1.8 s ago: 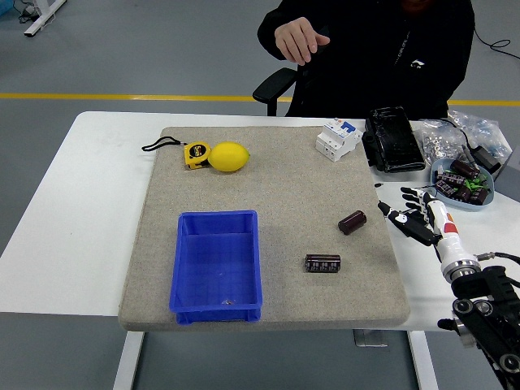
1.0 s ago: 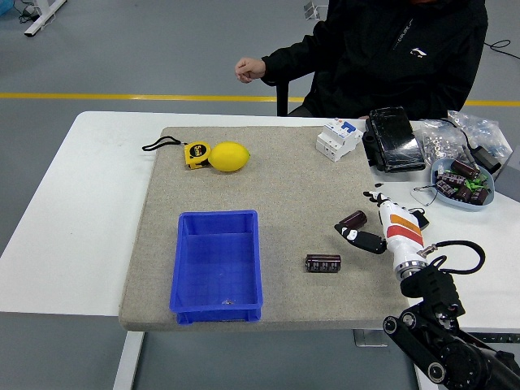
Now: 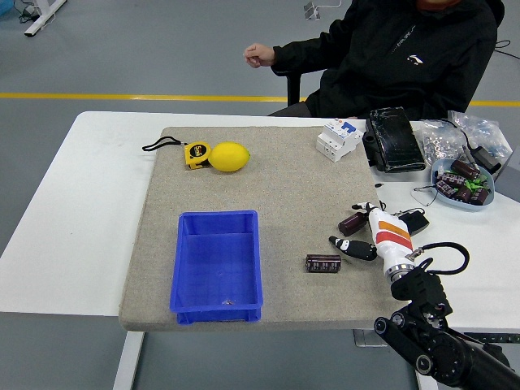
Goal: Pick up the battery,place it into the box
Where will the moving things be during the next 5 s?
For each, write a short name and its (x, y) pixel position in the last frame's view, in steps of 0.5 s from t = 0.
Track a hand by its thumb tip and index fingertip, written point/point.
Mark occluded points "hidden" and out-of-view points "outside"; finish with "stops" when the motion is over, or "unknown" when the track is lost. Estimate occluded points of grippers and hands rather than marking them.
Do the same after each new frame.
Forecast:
dark brown cylindrical battery: (353, 224) (351, 230) (350, 227) (311, 213) (277, 210) (274, 234) (291, 257) stops
five-fingered robot hand (right): (330, 238)/(353, 207) (329, 237)/(347, 216) (327, 236)/(344, 216) (287, 223)/(303, 201) (254, 224)/(267, 197) (234, 240)/(245, 199) (221, 236)/(233, 180) (254, 242)/(261, 189) (291, 268)/(292, 224) (308, 278)/(312, 245) (313, 278)/(319, 252)
seated person's hand: (245, 55)/(256, 63) (247, 54)/(258, 62) (252, 74)/(253, 77) (257, 79)/(253, 84) (259, 83)/(253, 89) (257, 88)/(250, 94) (256, 93)/(248, 100) (255, 99)/(248, 106) stops

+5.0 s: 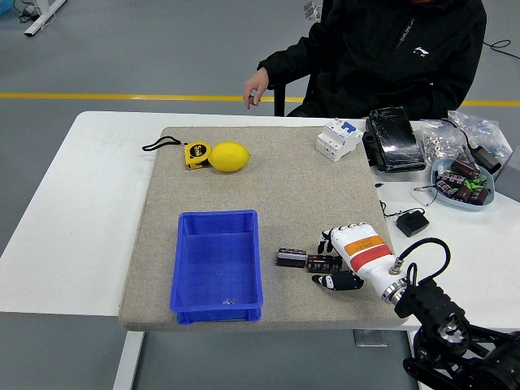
dark brown cylindrical battery: (324, 264) (324, 263) (325, 263) (326, 263) (326, 264) (327, 263) (329, 261) (332, 260) (332, 259) (329, 257) (312, 242)
five-fingered robot hand (right): (313, 278)/(319, 252) (313, 274)/(319, 252) (313, 273)/(319, 253) (315, 273)/(322, 254) (315, 274)/(322, 255) (316, 272)/(321, 254) (318, 270)/(320, 251) (321, 268)/(320, 249) (321, 267)/(318, 248) (319, 265)/(315, 247) (303, 252)/(299, 232)
seated person's hand: (255, 102)/(248, 109) (255, 102)/(248, 109) (255, 102)/(248, 109) (255, 102)/(248, 109) (255, 100)/(248, 107) (255, 96)/(247, 103) (254, 93)/(247, 99) (255, 91)/(248, 96) (255, 88)/(249, 93) (256, 85)/(250, 90) (257, 83)/(251, 88)

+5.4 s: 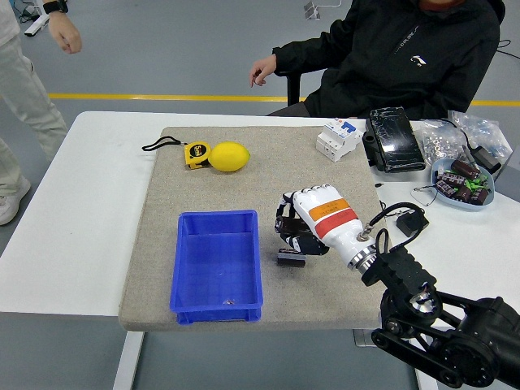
dark brown cylindrical battery: (292, 226) (218, 231) (211, 242) (227, 260) (232, 263) (227, 261) (226, 260) (227, 261) stops
five-fingered robot hand (right): (284, 236)/(279, 216) (214, 244)/(202, 220) (200, 259)/(194, 241) (197, 252)/(194, 230) (246, 232)/(244, 209) (274, 255)/(274, 233) (282, 265)/(282, 243) (285, 269)/(286, 247) (286, 269)/(289, 249) (288, 268)/(291, 249) (293, 262)/(295, 243)
seated person's hand: (258, 82)/(251, 87) (258, 81)/(251, 86) (257, 85)/(249, 90) (255, 90)/(247, 96) (254, 95)/(247, 101) (254, 101)/(247, 108) (254, 104)/(247, 111) stops
passer-by's hand (left): (67, 50)/(71, 53) (5, 54)/(11, 58) outside outside outside outside outside outside outside outside outside

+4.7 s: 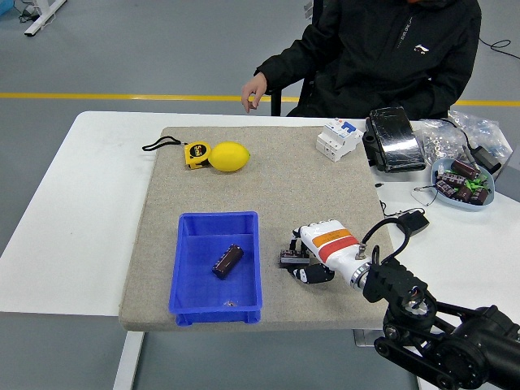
dark brown cylindrical battery: (295, 258) (301, 248) (302, 248) (302, 252) (299, 253) (298, 253) (296, 254) (296, 253) (299, 246) (293, 235) (272, 224)
five-fingered robot hand (right): (288, 268)/(292, 249) (296, 258)/(297, 239) (300, 258)/(298, 239) (303, 262)/(297, 243) (297, 264)/(295, 244) (293, 264)/(292, 245) (291, 265)/(289, 246) (288, 263)/(290, 245) (290, 257)/(293, 238) (284, 246)/(287, 227) (264, 234)/(266, 214)
seated person's hand: (254, 106)/(248, 113) (254, 106)/(248, 113) (254, 104)/(247, 110) (253, 99)/(247, 105) (254, 95)/(247, 102) (254, 95)/(247, 101) (254, 96)/(247, 101) (254, 96)/(247, 102) (254, 96)/(247, 102) (254, 97)/(247, 103) (255, 101)/(247, 108)

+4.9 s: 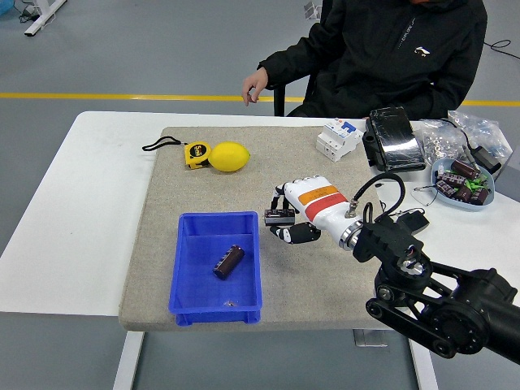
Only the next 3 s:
dark brown cylindrical battery: (279, 217) (240, 253) (205, 288) (198, 297) (197, 289) (197, 293) (197, 296)
five-fingered robot hand (right): (271, 228)/(273, 209) (236, 255)/(238, 234) (209, 275)/(207, 239) (266, 223)/(271, 170) (340, 194)/(334, 157) (384, 184)/(362, 177) (413, 195)/(390, 192)
seated person's hand: (254, 100)/(247, 106) (255, 107)/(248, 112) (256, 112)/(249, 116) (256, 113)/(249, 116) (247, 86)/(245, 91) (236, 60)/(234, 69) (236, 189)/(221, 195)

